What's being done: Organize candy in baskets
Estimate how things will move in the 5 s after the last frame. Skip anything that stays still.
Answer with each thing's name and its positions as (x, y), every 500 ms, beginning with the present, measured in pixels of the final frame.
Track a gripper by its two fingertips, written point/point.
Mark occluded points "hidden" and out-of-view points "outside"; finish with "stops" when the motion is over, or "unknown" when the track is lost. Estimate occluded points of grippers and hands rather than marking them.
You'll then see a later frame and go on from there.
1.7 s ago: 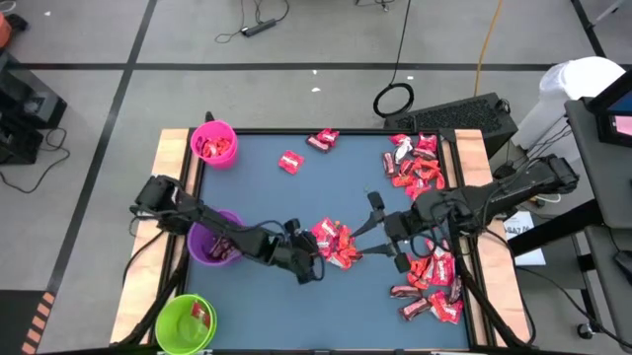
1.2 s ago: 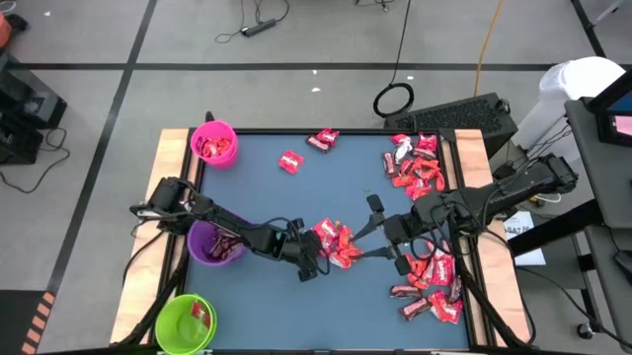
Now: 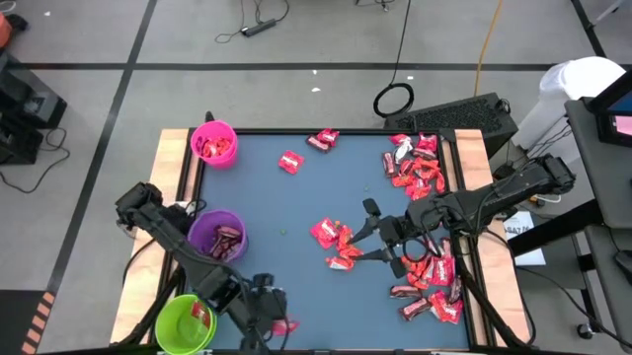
red candy packet: (283, 326) (255, 324) (227, 322) (199, 320) (196, 322) stops
robot's left gripper: (274, 322)/(274, 323) (214, 335)/(214, 335) (195, 324)/(195, 325) (187, 317)/(190, 322) (208, 309)/(212, 321) (262, 272)/(265, 286) (285, 254)/(289, 266) (305, 237)/(310, 247) (319, 235)/(323, 246) (322, 227)/(328, 242) (325, 230)/(331, 244)

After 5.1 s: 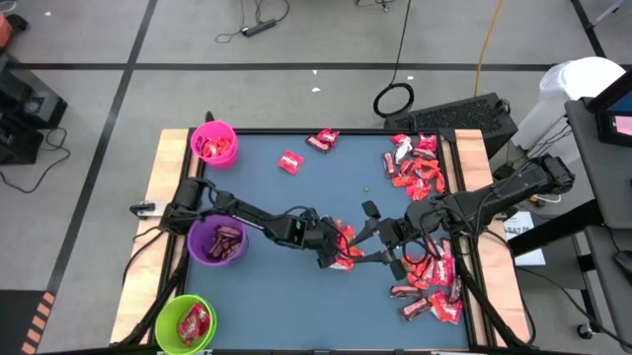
red candy packet: (330, 233) (332, 233) (333, 234) (329, 238) (319, 237) (287, 213) (255, 188) (234, 156) (217, 148) hidden hidden
robot's left gripper: (326, 230)/(332, 244) (328, 233)/(331, 241) (328, 236)/(329, 238) (329, 245)/(329, 246) (319, 251)/(319, 253) (290, 240)/(290, 241) (254, 194)/(255, 196) (233, 162)/(234, 163) (217, 160)/(218, 161) (226, 159)/(227, 160) (215, 151)/(216, 151)

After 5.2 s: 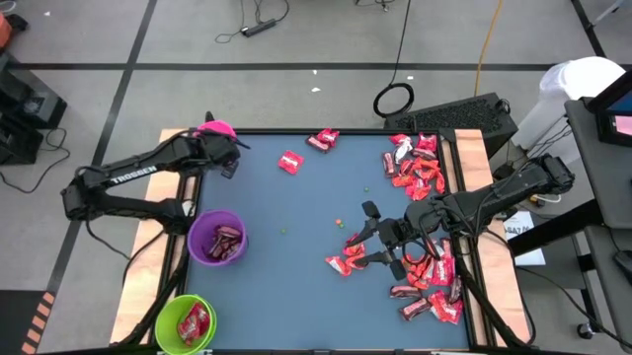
red candy packet: hidden hidden hidden hidden hidden hidden (224, 148) (227, 165) (227, 195) (226, 218) (214, 259)
robot's left gripper: (210, 152)/(211, 153) (214, 145)/(215, 145) (216, 151)/(217, 151) (217, 151)/(218, 151) (217, 148)/(218, 148) (218, 149)/(219, 150) (224, 156)/(225, 157) (226, 159)/(227, 160) (221, 200)/(222, 201) (230, 219)/(230, 220) (226, 279)/(226, 280)
robot's right gripper: (352, 262)/(347, 248) (348, 251)/(344, 237) stops

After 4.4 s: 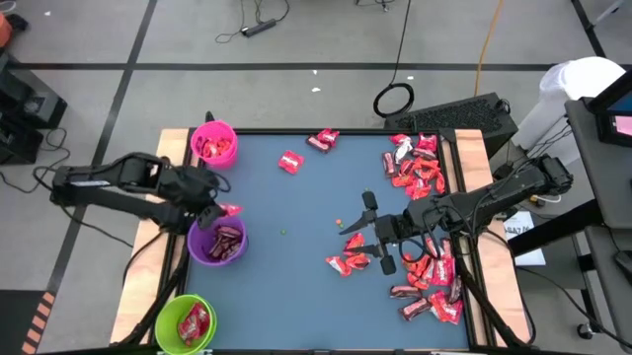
red candy packet: (228, 210) (216, 251) (205, 291) (196, 323) stops
robot's left gripper: (225, 213)/(226, 214) (230, 270)/(230, 271) (216, 309)/(216, 309) (185, 332)/(185, 333) (185, 329)/(186, 330) (181, 338)/(182, 339) (186, 325)/(189, 330) (205, 300)/(209, 310) (248, 251)/(253, 264) (271, 253)/(277, 265) (278, 255)/(284, 267)
robot's right gripper: (343, 249)/(340, 235) (344, 250)/(340, 235) (344, 250)/(340, 235) (343, 250)/(340, 235) (343, 249)/(340, 235) (343, 249)/(340, 235) (343, 249)/(340, 235) (344, 250)/(341, 236) (347, 228)/(348, 215) (353, 234)/(357, 219) (351, 239)/(356, 228)

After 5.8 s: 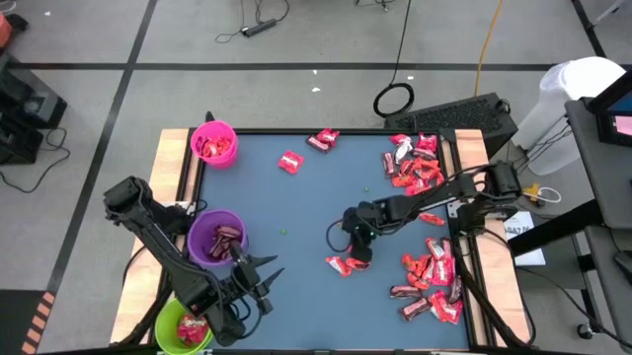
red candy packet: (353, 244) (340, 229) (325, 248) (322, 251) (320, 253) (318, 257) (317, 260) (291, 287) (265, 315) (212, 320) (193, 321)
robot's left gripper: (278, 256)/(285, 268) (283, 255)/(289, 266) (293, 260)/(300, 271) (306, 264)/(312, 276) (313, 260)/(320, 271) (316, 252)/(323, 262) (316, 261)/(318, 263) (302, 288)/(303, 291) (263, 315)/(263, 319) (202, 345)/(202, 346) (179, 324)/(181, 326)
robot's right gripper: (353, 239)/(353, 238) (339, 225)/(339, 225) (325, 244)/(325, 244) (324, 252)/(324, 252) (319, 250)/(319, 250) (319, 255)/(319, 255) (320, 264)/(319, 260) (342, 271)/(339, 259) (345, 270)/(343, 259) stops

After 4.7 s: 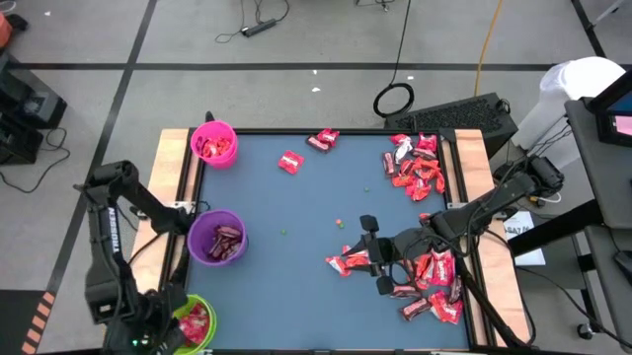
orange and white candy: (353, 250) (353, 250) (353, 250) (353, 250) (352, 251) (344, 252) (326, 251) (321, 259) stops
robot's left gripper: (181, 332)/(182, 333) (181, 321)/(184, 325) (201, 309)/(206, 320) (234, 305)/(236, 319) (250, 296)/(251, 312) (259, 291)/(261, 306) (275, 278)/(277, 294) (277, 253)/(283, 268) (295, 259)/(300, 275) (314, 252)/(318, 268) (321, 261)/(322, 267)
robot's right gripper: (345, 268)/(343, 257) (345, 266)/(343, 254) (348, 266)/(346, 255) (362, 261)/(361, 243) (358, 256)/(359, 243) (355, 252)/(355, 250) (328, 253)/(328, 250) (319, 260)/(317, 257) stops

